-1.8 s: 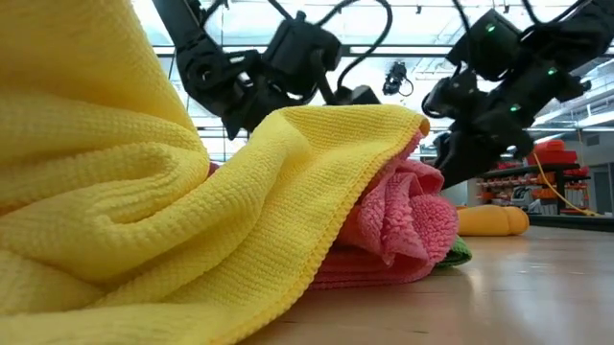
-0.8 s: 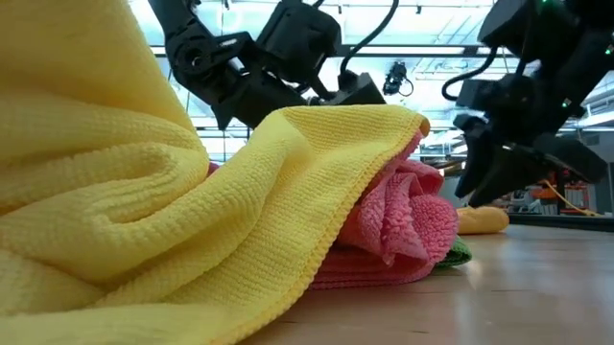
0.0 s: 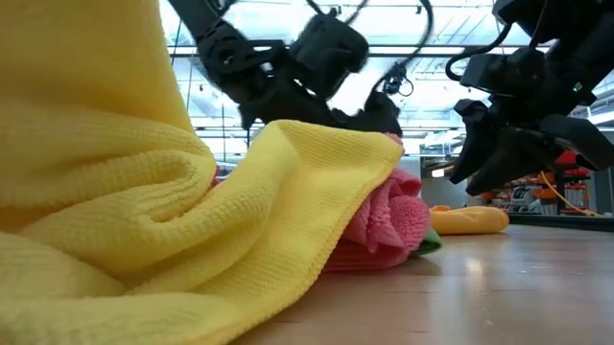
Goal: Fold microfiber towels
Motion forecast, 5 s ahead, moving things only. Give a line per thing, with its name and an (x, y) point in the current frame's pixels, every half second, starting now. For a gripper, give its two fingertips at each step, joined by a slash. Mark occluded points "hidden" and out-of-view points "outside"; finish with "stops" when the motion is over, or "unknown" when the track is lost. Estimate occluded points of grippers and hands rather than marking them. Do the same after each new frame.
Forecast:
orange microfiber towel: (447, 219) (447, 219) (447, 219) (447, 219) (428, 218) (429, 214) (433, 214) (434, 218) (436, 218) (428, 217) (426, 217)
pink microfiber towel: (368, 210) (357, 206) (351, 205) (349, 204) (360, 206) (371, 208) stops
green microfiber towel: (397, 235) (383, 231) (375, 229) (372, 229) (384, 233) (399, 237) (410, 239) (414, 241) stops
robot's left gripper: (402, 191)/(393, 217) (402, 205)/(390, 229) (398, 224)/(382, 245) (394, 230)/(384, 245) (389, 222)/(389, 222) (393, 217)/(392, 219) (426, 202)/(422, 218) (419, 196)/(412, 214) (412, 219)/(408, 231) (394, 228)/(391, 241) (389, 236)/(386, 245)
robot's right gripper: (469, 192)/(454, 181) (464, 188)/(449, 178) (460, 184)/(445, 174) (452, 174)/(437, 165) (455, 175)/(440, 165) (457, 221)/(436, 199) (481, 188)/(457, 179) (477, 192)/(459, 181) (452, 197)/(441, 188) (489, 223)/(458, 203) (476, 234)/(446, 205)

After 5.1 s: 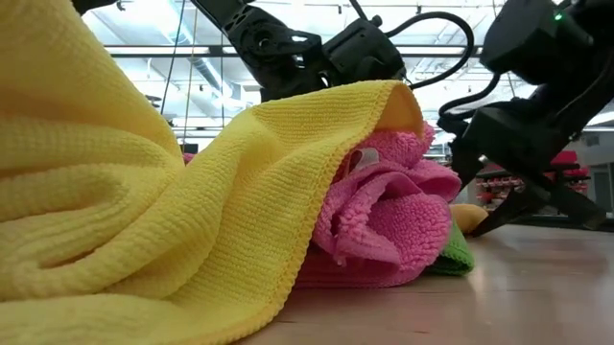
orange microfiber towel: (426, 217) (426, 213) (444, 199) (466, 182) (489, 164) (477, 159) (456, 156) (332, 122) (256, 101) (223, 91) (199, 83)
green microfiber towel: (416, 241) (417, 241) (420, 241) (424, 241) stops
robot's left gripper: (388, 236)/(386, 246) (395, 232)/(394, 242) (398, 219)/(396, 234) (419, 163)/(422, 190) (443, 120)/(463, 140) (446, 127)/(459, 139) (445, 143)/(446, 144) (321, 94)/(321, 94) (258, 71)/(259, 70) (196, 81)/(196, 81) (164, 60)/(165, 60)
robot's right gripper: (473, 238)/(442, 209) (446, 237)/(421, 213) (439, 226)/(434, 222) (469, 175)/(466, 174) (465, 141)/(463, 141) (462, 130)/(461, 132) (472, 139)/(466, 141) (488, 132)/(477, 139) (486, 134)/(475, 140) (479, 133)/(470, 138) (472, 137)/(464, 141)

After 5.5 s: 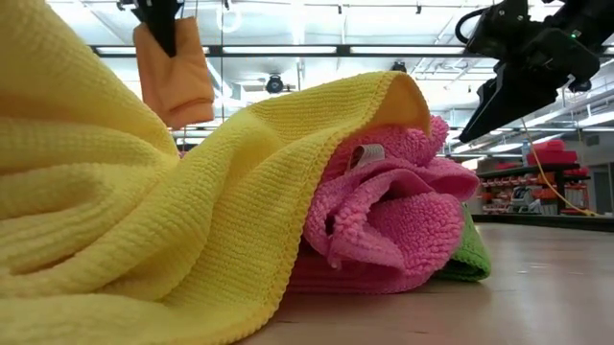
orange microfiber towel: (175, 75) (163, 93) (155, 115) (159, 135) (167, 145) (164, 129) stops
robot's left gripper: (173, 56)/(173, 56) (163, 77)/(164, 77) (154, 100)/(155, 100) (151, 119)/(152, 120) (151, 152)/(150, 155) (166, 125)/(163, 126) (178, 103)/(172, 104) (148, 165)/(146, 164) (176, 123)/(175, 122) (248, 81)/(247, 81) (264, 78)/(258, 72)
robot's right gripper: (470, 137)/(462, 140) (469, 137)/(462, 140) (470, 137)/(462, 140) (469, 137)/(462, 140) (470, 136)/(462, 140) (470, 137)/(462, 141) (470, 138)/(463, 142) (469, 147)/(462, 151) (470, 147)/(461, 150) (463, 140)/(450, 144) (480, 141)/(446, 146)

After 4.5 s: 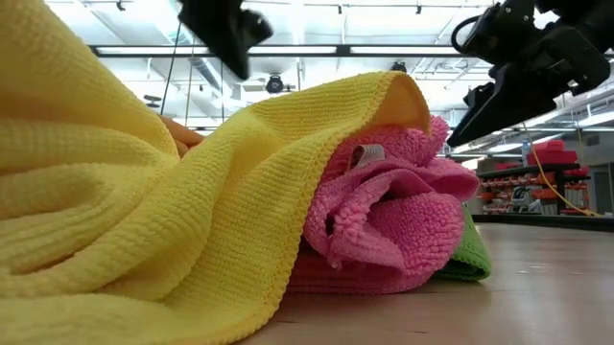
pink microfiber towel: (379, 210) (379, 210) (371, 211) (402, 185) (439, 171) (471, 190) (478, 196) (494, 199) (504, 199) (494, 196) (476, 199)
yellow microfiber towel: (148, 199) (148, 199) (143, 199) (157, 202) (164, 213) (165, 219) stops
robot's left gripper: (248, 81)/(247, 81) (264, 78)/(258, 72) (263, 87)/(254, 80) (289, 73)/(281, 65) (316, 65)/(312, 58) (341, 113)/(338, 109) (345, 101)/(341, 97) (328, 107)/(322, 100) (318, 112)/(311, 106) (330, 104)/(324, 97) (331, 103)/(325, 97)
robot's right gripper: (463, 140)/(450, 144) (480, 141)/(446, 146) (396, 156)/(373, 147) (405, 79)/(405, 79) (442, 87)/(442, 87) (526, 195)/(523, 194) (519, 145)/(495, 145) (472, 191)/(435, 201) (511, 214)/(484, 221) (470, 173)/(462, 175) (494, 150)/(464, 160)

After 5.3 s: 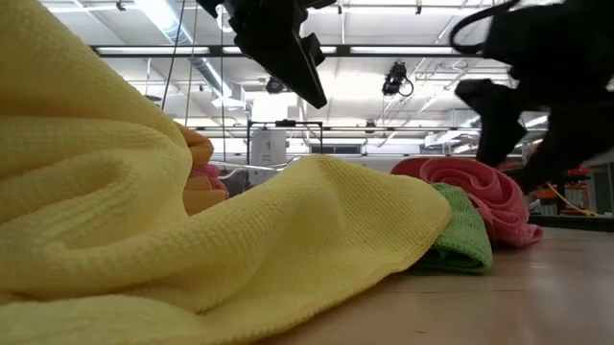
pink microfiber towel: (465, 201) (465, 201) (461, 202) (460, 202) (456, 191) (497, 165) (568, 131) hidden (545, 209) (533, 209) (514, 210)
robot's left gripper: (326, 107)/(319, 100) (325, 107)/(320, 100) (323, 109)/(317, 102) (319, 111)/(313, 105) (317, 109)/(310, 102) (306, 42)/(297, 31) (284, 31)/(273, 17) (285, 31)/(274, 17) (283, 35)/(272, 22) (285, 39)/(275, 26) (294, 39)/(284, 26)
robot's right gripper: (513, 193)/(476, 179) (540, 221)/(503, 188) (507, 223)/(479, 190) (494, 230)/(466, 198) (475, 210)/(471, 205) (486, 99)/(485, 99) outside outside (598, 163)/(596, 164) (498, 201)/(498, 202) (489, 198)/(488, 198)

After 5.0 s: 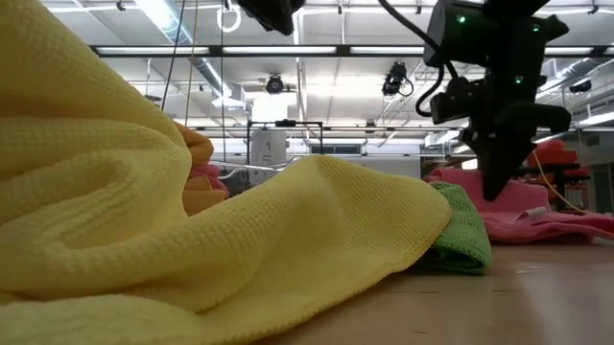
pink microfiber towel: (514, 210) (514, 209) (493, 205) (485, 203) (482, 203) (480, 203) (470, 200) (458, 197) (446, 194) (439, 184) (433, 174)
robot's left gripper: (294, 39)/(284, 26) (358, 80)/(351, 76) (399, 139)/(399, 139) (427, 163)/(431, 164) (403, 157)/(430, 159) (417, 180)/(449, 179) (412, 187)/(419, 188) (410, 180)/(410, 180) (403, 176)/(404, 176) (411, 164)/(412, 164) (413, 137)/(414, 138)
robot's right gripper: (489, 198)/(488, 198) (496, 197)/(495, 197) (471, 192)/(471, 192) (462, 190)/(462, 190) (458, 189)/(458, 189) (455, 188)/(455, 188) (460, 189)/(460, 189) (486, 163)/(473, 165) (474, 185)/(460, 176) (456, 196)/(440, 183) (468, 201)/(462, 200)

